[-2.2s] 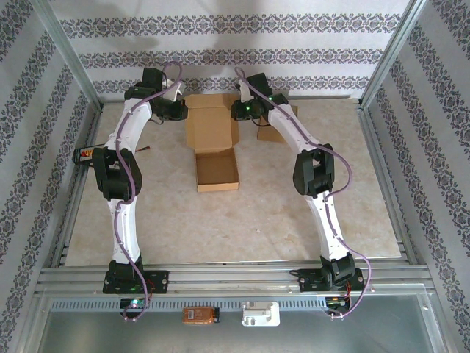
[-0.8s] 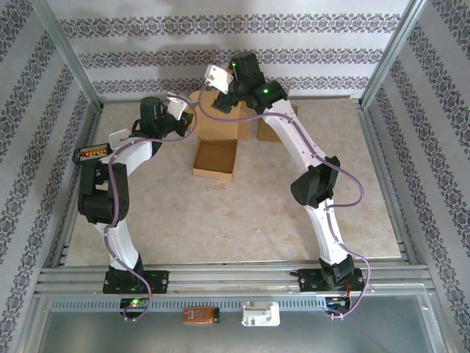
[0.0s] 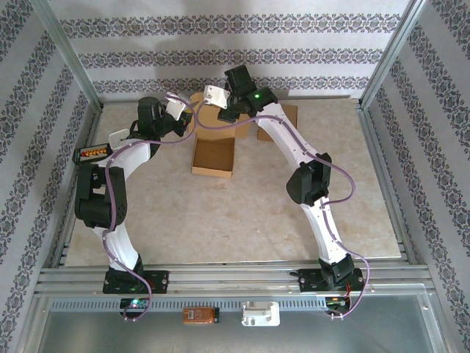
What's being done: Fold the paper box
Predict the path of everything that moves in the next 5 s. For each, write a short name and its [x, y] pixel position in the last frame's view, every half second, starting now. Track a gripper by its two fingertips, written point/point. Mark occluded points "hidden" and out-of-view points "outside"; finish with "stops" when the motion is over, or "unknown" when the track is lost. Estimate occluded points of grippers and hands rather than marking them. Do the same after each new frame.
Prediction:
brown cardboard box: [217, 133] [217, 132] [218, 128] [220, 127] [220, 128] [218, 126] [222, 128] stops
robot's left gripper: [192, 111]/[192, 112] [192, 110]/[192, 111] [179, 112]/[191, 122] [179, 103]/[193, 115] [188, 99]/[195, 105] [194, 104]/[194, 105] [198, 106]/[199, 106] [197, 107]/[197, 107] [197, 106]/[197, 107] [197, 106]/[197, 107] [202, 104]/[202, 104]
robot's right gripper: [222, 114]/[227, 95] [222, 101]/[222, 100] [218, 100]/[218, 99] [219, 102]/[219, 101] [218, 103]/[218, 103] [218, 110]/[220, 92] [229, 117]/[243, 97] [242, 125]/[257, 109] [247, 119]/[257, 110] [246, 115]/[249, 113] [244, 107]/[246, 107]

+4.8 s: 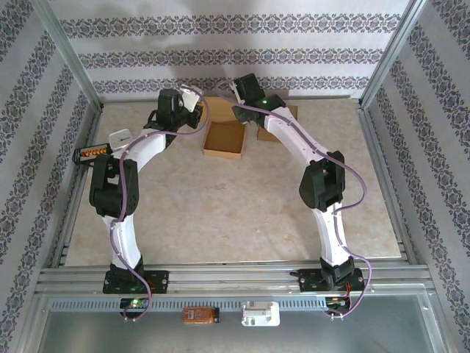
robot's left gripper: [200, 106]/[200, 106] [200, 101]/[201, 101] [203, 107]/[203, 107] [203, 107]/[203, 107] [202, 111]/[203, 111] [200, 116]/[201, 116] [201, 117]/[201, 117] [205, 114]/[205, 114] [207, 112]/[207, 112] [208, 115]/[208, 115] [205, 136]/[210, 134]
robot's right gripper: [245, 110]/[247, 109] [241, 108]/[242, 108] [243, 108]/[243, 108] [242, 103]/[242, 103] [242, 109]/[242, 109] [240, 114]/[241, 114] [240, 117]/[241, 117] [241, 117]/[243, 117] [243, 117]/[244, 117] [244, 117]/[246, 117] [241, 134]/[246, 135]

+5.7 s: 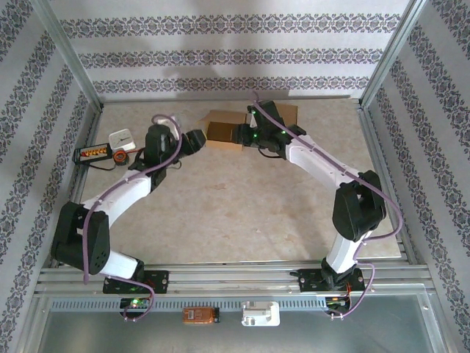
brown cardboard box: [225, 130] [225, 130] [224, 133] [219, 141] [206, 163] [205, 171] [209, 179] [210, 182] stops
robot's left gripper: [195, 138]/[204, 134] [188, 112]/[203, 102] [201, 124]/[214, 113] [199, 148]/[208, 138] [180, 167]/[194, 158] [169, 174]/[185, 165] [182, 188]/[189, 184] [177, 188]/[188, 182] [168, 187]/[186, 182] [175, 187]/[193, 181] [176, 189]/[194, 181]
robot's right gripper: [235, 135]/[246, 137] [239, 111]/[257, 120] [234, 121]/[250, 129] [228, 144]/[244, 151] [213, 165]/[231, 169] [216, 158]/[235, 159] [220, 174]/[233, 173] [225, 181]/[241, 179] [221, 174]/[240, 172] [235, 184]/[244, 185] [235, 183]/[246, 185]

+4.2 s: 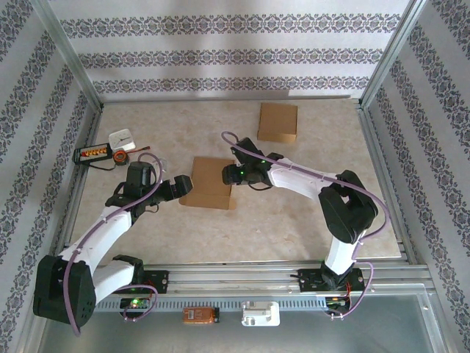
brown cardboard box: [211, 183] [211, 183] [211, 183] [210, 183] [210, 183] [212, 180] [213, 178] [209, 174] [199, 169] [192, 167] [189, 163]
robot's left gripper: [172, 189]/[191, 184] [176, 188]/[194, 180] [176, 190]/[194, 181] [176, 190]/[194, 181] [177, 187]/[195, 177] [187, 181]/[201, 171] [204, 174]/[211, 165] [202, 169]/[207, 162] [188, 164]/[195, 157] [184, 165]/[191, 157] [180, 162]/[186, 154]
robot's right gripper: [227, 177]/[240, 177] [235, 186]/[243, 187] [232, 179]/[245, 181] [231, 181]/[237, 182] [232, 180]/[233, 180] [235, 181]/[236, 181] [234, 182]/[236, 182] [233, 177]/[243, 180] [201, 179]/[221, 157] [190, 198]/[200, 171] [186, 178]/[196, 158]

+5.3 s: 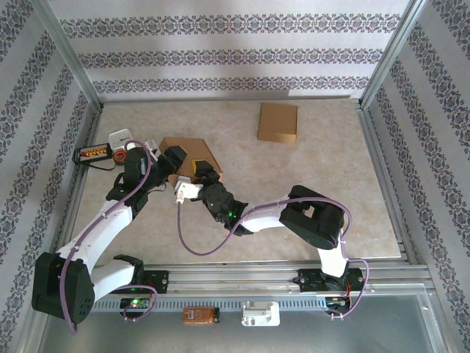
brown cardboard box: [189, 162] [201, 169] [213, 175] [219, 181] [219, 178] [219, 183] stops
robot's left gripper: [179, 162]/[186, 152] [152, 157]/[168, 148] [150, 173]/[172, 193] [167, 195]/[182, 223] [164, 180]/[185, 201] [166, 169]/[187, 178] [166, 168]/[187, 175] [167, 169]/[188, 176] [168, 170]/[188, 175] [173, 174]/[193, 179] [179, 173]/[190, 177]
robot's right gripper: [189, 172]/[195, 161] [198, 176]/[202, 164] [210, 186]/[210, 173] [217, 194]/[218, 171] [223, 172]/[236, 150] [246, 164]/[260, 159] [239, 167]/[254, 161] [236, 175]/[245, 170] [243, 172]/[247, 170] stops

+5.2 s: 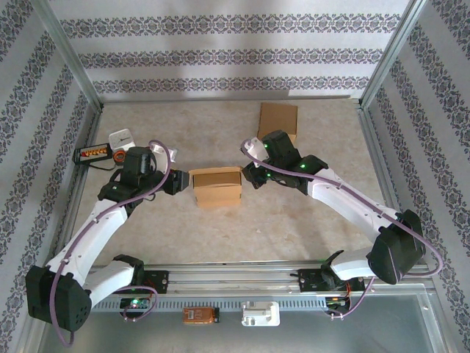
robot's left gripper: [181, 173]/[190, 176] [188, 174]/[188, 174] [192, 174]/[192, 174] [192, 173]/[192, 173] [192, 170]/[192, 170] [193, 170]/[193, 170] [195, 168]/[195, 168] [200, 171]/[200, 171] [200, 173]/[200, 173] [199, 180]/[200, 180] [192, 183]/[198, 181]

